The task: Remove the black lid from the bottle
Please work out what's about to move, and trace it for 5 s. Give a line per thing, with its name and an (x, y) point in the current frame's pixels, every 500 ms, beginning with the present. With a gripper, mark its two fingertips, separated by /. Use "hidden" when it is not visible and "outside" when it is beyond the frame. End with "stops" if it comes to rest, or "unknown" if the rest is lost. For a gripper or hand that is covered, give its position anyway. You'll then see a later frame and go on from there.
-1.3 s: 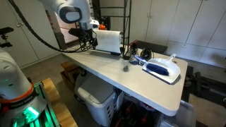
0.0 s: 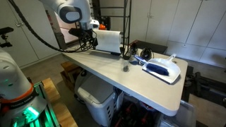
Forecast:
gripper: (94, 49)/(86, 46) (104, 51)/(96, 47) (114, 55)/(108, 51) (119, 56)/(113, 51) (120, 56)/(114, 52) (123, 58)/(118, 54) (126, 59)/(121, 55) (128, 60)/(124, 56) (129, 60)/(125, 56) stops

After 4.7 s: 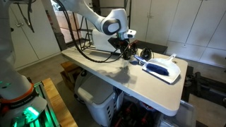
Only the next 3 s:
black bottle lid: (126, 58) (127, 56) (130, 53) (134, 65) (137, 73) (139, 74) (139, 74)
gripper: (129, 59)/(126, 57) (129, 57)/(126, 55) (132, 55)/(129, 52) (138, 66)/(135, 62) (139, 76)/(137, 71) (141, 77)/(139, 73) (144, 73)/(140, 67)

